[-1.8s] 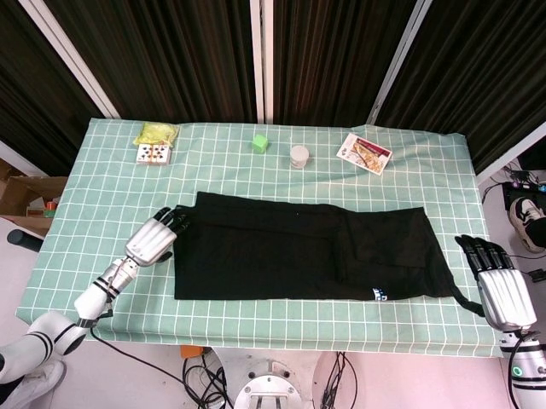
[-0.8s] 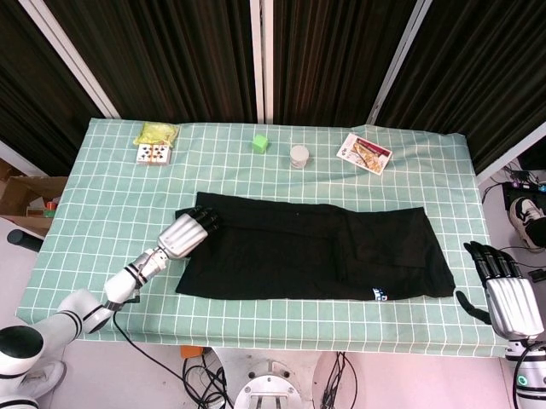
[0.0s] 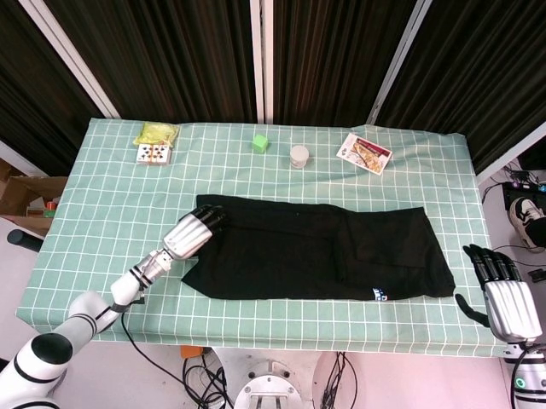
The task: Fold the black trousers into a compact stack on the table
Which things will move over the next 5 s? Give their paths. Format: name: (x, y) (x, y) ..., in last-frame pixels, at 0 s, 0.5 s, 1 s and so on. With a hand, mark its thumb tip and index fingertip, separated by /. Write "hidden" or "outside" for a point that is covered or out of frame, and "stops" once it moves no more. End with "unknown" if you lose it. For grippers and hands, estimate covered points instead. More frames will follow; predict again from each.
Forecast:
black trousers: (312, 251) (309, 251) (247, 246) (213, 245) (242, 244) (266, 243) (271, 243) (273, 243) (273, 242) (273, 242) (289, 246)
left robot hand: (210, 239)/(224, 222) (203, 238)/(214, 222) (141, 228)/(148, 209) (104, 223)/(111, 203) (199, 222)/(206, 204) (279, 221)/(287, 205) (311, 224)/(317, 209) (310, 238)/(325, 213) (237, 247)/(254, 204) (184, 251)/(194, 205) (175, 257)/(184, 211)
right robot hand: (456, 295)/(463, 247) (456, 294)/(462, 248) (454, 297)/(459, 251) (455, 298)/(461, 253) (465, 300)/(473, 255) (472, 300)/(481, 256) (475, 301)/(485, 257) (474, 301)/(483, 257) (416, 288)/(403, 255) (322, 272)/(299, 248) (303, 272)/(282, 250)

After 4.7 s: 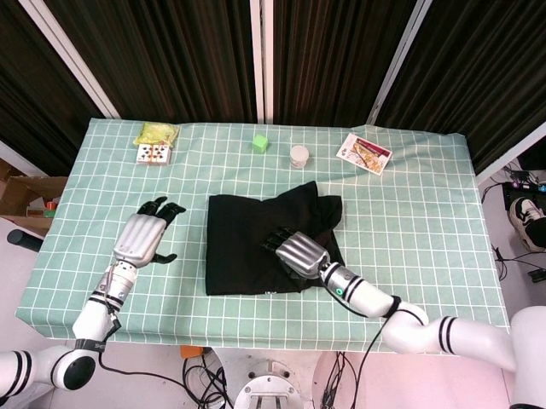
black trousers: (273, 242) (299, 248) (304, 250) (305, 250) (305, 250) (305, 250) (305, 250) (303, 250) (282, 250) (228, 245) (212, 241)
left robot hand: (177, 256)/(186, 210) (174, 257)/(183, 211) (182, 257)/(191, 212) (180, 262)/(192, 218) (189, 269)/(207, 237) (218, 273)/(234, 251) (241, 271)/(257, 253) (250, 268)/(267, 252) (225, 259)/(239, 244) (177, 244)/(188, 229) (191, 240)/(202, 228)
right robot hand: (282, 268)/(262, 245) (317, 274)/(296, 254) (343, 284)/(321, 258) (390, 276)/(375, 253) (420, 260)/(401, 231) (439, 259)/(420, 226) (443, 260)/(425, 227) (445, 261)/(428, 227) (445, 260)/(429, 226) (445, 262)/(429, 228) (453, 266)/(438, 232)

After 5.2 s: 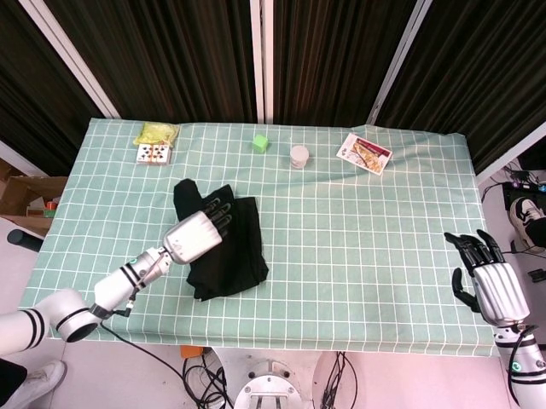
black trousers: (222, 240) (227, 241) stops
left robot hand: (217, 242)/(229, 232) (239, 243)/(249, 233) (251, 241)/(260, 230) (243, 239)/(248, 220) (219, 236)/(218, 203) (216, 233)/(213, 205) (219, 236)/(218, 207) (221, 241)/(217, 216) (238, 267)/(238, 242) (255, 292)/(261, 265) (207, 266)/(203, 236)
right robot hand: (458, 268)/(444, 233) (464, 270)/(452, 235) (466, 270)/(454, 235) (466, 269)/(454, 234) (464, 268)/(453, 233) (467, 269)/(455, 234) (466, 270)/(455, 235) (467, 270)/(455, 235) (468, 271)/(456, 236) (469, 272)/(458, 236) (476, 273)/(472, 233)

